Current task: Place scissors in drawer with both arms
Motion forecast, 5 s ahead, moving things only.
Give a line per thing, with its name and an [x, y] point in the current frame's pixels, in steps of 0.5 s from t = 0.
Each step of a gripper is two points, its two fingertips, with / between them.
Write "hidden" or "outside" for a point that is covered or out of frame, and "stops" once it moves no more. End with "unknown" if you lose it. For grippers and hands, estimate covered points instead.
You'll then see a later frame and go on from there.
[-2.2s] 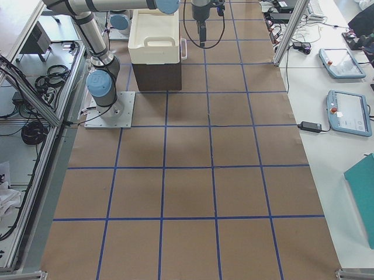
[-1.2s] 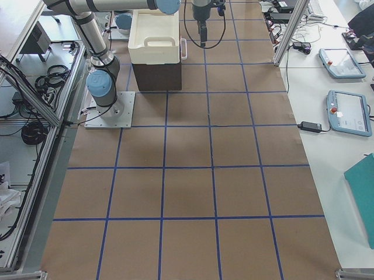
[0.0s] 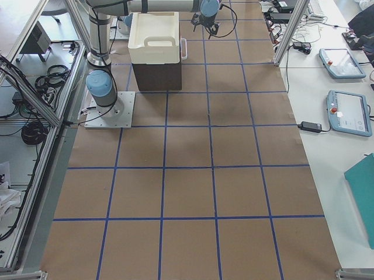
wooden drawer with white handle: [168, 52] [168, 52] [168, 52] [168, 52] [168, 52] [168, 52] [168, 52] [169, 52] [174, 52] [180, 52] [186, 52]
left gripper: [194, 31]/[209, 39] [191, 37]/[205, 44] [188, 43]/[200, 48] [186, 47]/[197, 51] [185, 47]/[196, 52] [185, 48]/[195, 52] [185, 50]/[194, 54] [186, 51]/[193, 55] [192, 52]/[197, 55] [197, 53]/[201, 55] [203, 53]/[206, 55]

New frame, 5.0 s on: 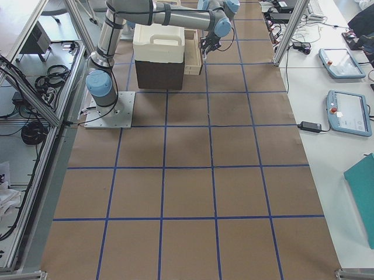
wooden drawer with white handle: [186, 52] [190, 53] [195, 53] stops
orange-handled scissors: hidden hidden hidden hidden hidden hidden hidden hidden [198, 31] [198, 40] [197, 50]
left gripper: [203, 53]/[206, 55] [207, 54]/[210, 55] [211, 54]/[214, 56] [214, 53]/[218, 55] [213, 49]/[224, 51] [210, 45]/[224, 48] [201, 42]/[210, 45] [193, 39]/[197, 41] [187, 36]/[187, 39] [190, 36]/[190, 39] [193, 36]/[193, 39]
right gripper: outside outside outside outside outside outside outside outside [196, 29]/[200, 29] [194, 37]/[200, 37] [193, 45]/[199, 45]

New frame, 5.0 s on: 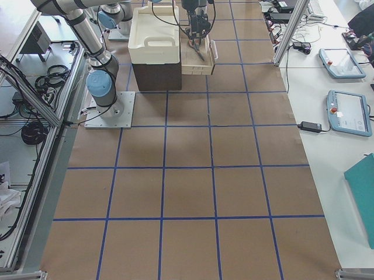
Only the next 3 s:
right gripper: [193, 45]/[199, 45] [193, 33]/[206, 33] outside outside outside outside outside

